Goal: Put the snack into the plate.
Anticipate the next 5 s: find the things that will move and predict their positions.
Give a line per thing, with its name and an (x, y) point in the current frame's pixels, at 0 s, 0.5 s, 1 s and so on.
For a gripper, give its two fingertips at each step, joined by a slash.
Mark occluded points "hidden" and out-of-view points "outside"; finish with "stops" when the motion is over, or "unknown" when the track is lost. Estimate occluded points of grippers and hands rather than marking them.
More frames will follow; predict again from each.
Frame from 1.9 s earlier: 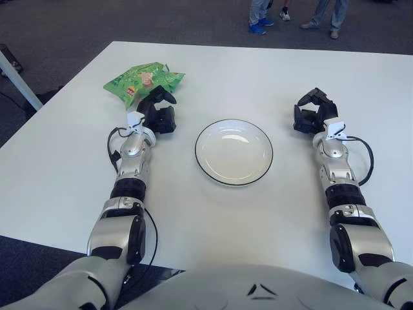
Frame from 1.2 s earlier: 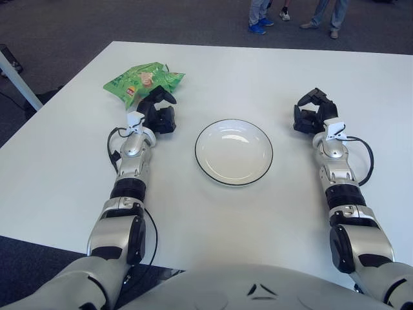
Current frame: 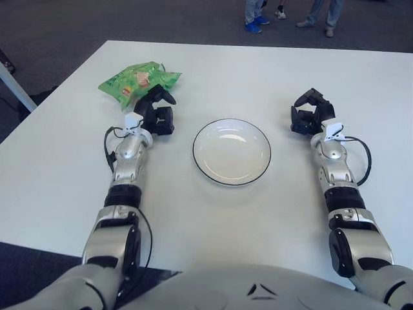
green chip bag: (139, 83) (136, 83) (136, 83) (136, 83) (136, 83) (136, 83) (136, 83) (137, 83) (140, 84) (146, 83) (151, 84)
left gripper: (170, 107)/(176, 103) (174, 102)/(174, 92) (172, 97)/(172, 85) (166, 84)/(163, 69) (161, 72)/(155, 53) (156, 75)/(150, 46) (148, 76)/(140, 39) (146, 80)/(135, 41) (154, 87)/(139, 54) (164, 89)/(150, 60) (171, 91)/(156, 63)

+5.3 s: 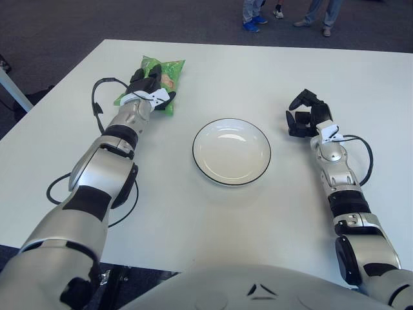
green chip bag: (154, 85) (154, 86) (156, 89) (158, 96) (160, 104) (162, 110) stops
left gripper: (175, 92)/(159, 65) (177, 97)/(161, 68) (173, 106)/(164, 74) (167, 115)/(167, 80) (163, 123)/(170, 85) (161, 126)/(171, 84) (168, 108)/(167, 57) (167, 96)/(160, 46) (177, 98)/(165, 54) (189, 109)/(176, 71) (195, 117)/(181, 81)

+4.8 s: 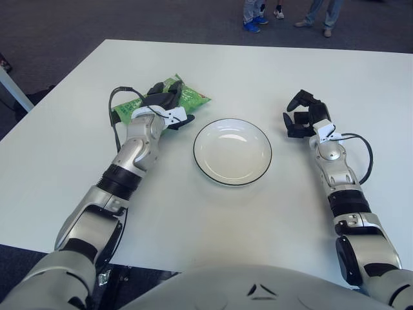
green chip bag: (162, 108) (163, 108) (159, 105) (154, 102) (151, 100) (151, 98) (152, 97) (155, 95) (167, 90) (179, 86) (193, 90)
left gripper: (194, 117)/(181, 81) (196, 117)/(183, 79) (193, 116)/(178, 77) (188, 112)/(172, 79) (180, 105)/(170, 77) (176, 102)/(172, 78) (172, 99)/(174, 79) (171, 96)/(178, 80) (181, 92)/(187, 75) (192, 90)/(199, 72) (203, 94)/(214, 77)

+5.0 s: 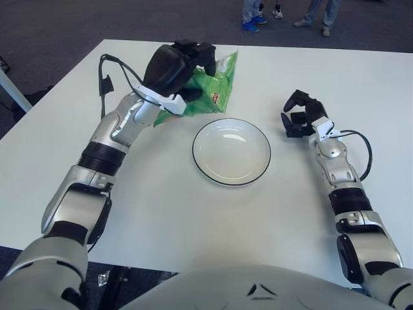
green chip bag: (192, 88) (216, 108) (230, 137) (231, 139) (231, 139) (228, 136) stops
left gripper: (202, 93)/(212, 76) (217, 108)/(232, 96) (230, 121)/(246, 111) (236, 129)/(253, 121) (240, 139)/(256, 131) (227, 124)/(239, 114) (216, 106)/(227, 94) (203, 94)/(213, 81) (182, 80)/(190, 68) (167, 80)/(173, 71) (155, 84)/(160, 81)

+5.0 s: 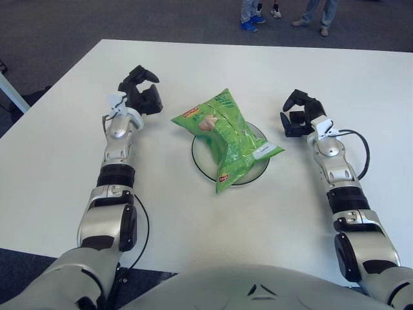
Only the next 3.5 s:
left gripper: (154, 85)/(159, 81) (156, 103)/(161, 101) (157, 104)/(161, 102) (160, 106)/(164, 103) (166, 108)/(170, 105) stops
right gripper: (281, 112)/(283, 111) (282, 113)/(285, 111) (282, 113)/(285, 112) (283, 113)/(286, 112) (285, 113)/(288, 112) (290, 113)/(292, 111) (295, 111)/(296, 110) (297, 110)/(297, 109)

